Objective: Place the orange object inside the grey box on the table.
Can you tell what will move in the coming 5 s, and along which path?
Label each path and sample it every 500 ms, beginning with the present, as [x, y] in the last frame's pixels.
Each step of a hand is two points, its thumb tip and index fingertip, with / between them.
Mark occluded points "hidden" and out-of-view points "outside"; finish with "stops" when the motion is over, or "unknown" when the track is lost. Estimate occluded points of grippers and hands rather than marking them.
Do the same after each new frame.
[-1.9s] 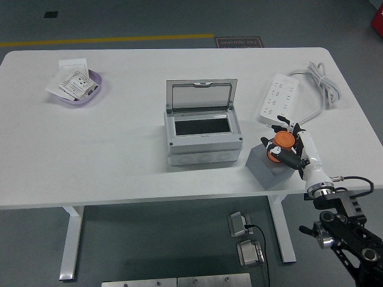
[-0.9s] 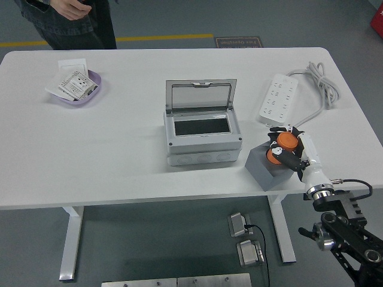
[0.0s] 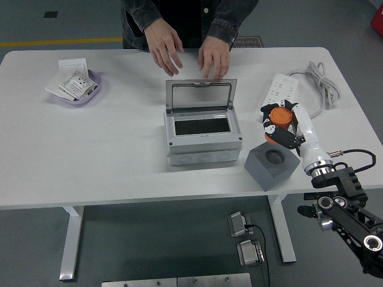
orange cylinder: [278, 124] [242, 118] [222, 116] [208, 118] [203, 115] [202, 108] [199, 127] hidden hidden hidden hidden
white and black robot hand: [266, 121]/[262, 109] [223, 115]/[221, 105] [203, 119]/[199, 109] [191, 125]/[185, 111] [185, 123]/[179, 109] [184, 117]/[178, 103] [174, 129]/[173, 104] [171, 131]/[175, 104] [174, 95]/[181, 67] [178, 77]/[190, 55] [183, 95]/[194, 75]
human hand on the left: [183, 51]/[181, 67] [185, 81]/[185, 99] stops
human hand on the right: [200, 69]/[205, 78] [205, 82]/[211, 102] [205, 81]/[211, 100] [206, 79]/[211, 100] [206, 77]/[212, 98] [206, 77]/[212, 97] [206, 77]/[212, 97] [206, 77]/[212, 99] [207, 78]/[212, 103] stops

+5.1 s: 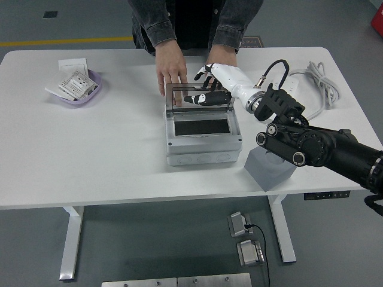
transparent hinged lid of the grey box: [200, 97] [200, 106] [203, 123] stops
white and black robot hand: [184, 99]/[195, 79] [181, 112]/[188, 89] [188, 128]/[194, 105] [212, 115]/[220, 92] [257, 85]/[268, 63] [336, 91]/[345, 66] [342, 70]/[337, 67] [328, 75]/[337, 60] [318, 85]/[338, 61] [321, 85]/[341, 62] [324, 83]/[342, 61]
human hand on the left: [185, 80]/[186, 97] [185, 80]/[186, 96] [186, 78]/[186, 97] [159, 29]/[160, 40] outside outside outside outside outside outside outside
human hand on the right: [207, 78]/[212, 102] [207, 78]/[212, 99] [206, 77]/[212, 94] [199, 83]/[215, 92] outside outside outside outside outside outside outside

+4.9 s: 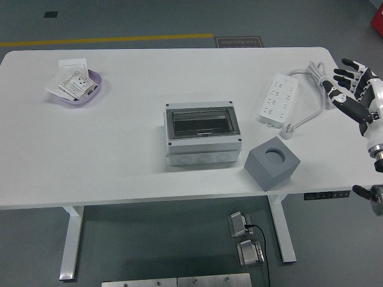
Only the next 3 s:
white and black robot hand: [324, 83]/[343, 60] [322, 85]/[339, 65] [317, 91]/[333, 72] [315, 90]/[331, 71] [313, 89]/[329, 71] [317, 87]/[333, 68] [323, 83]/[339, 63]

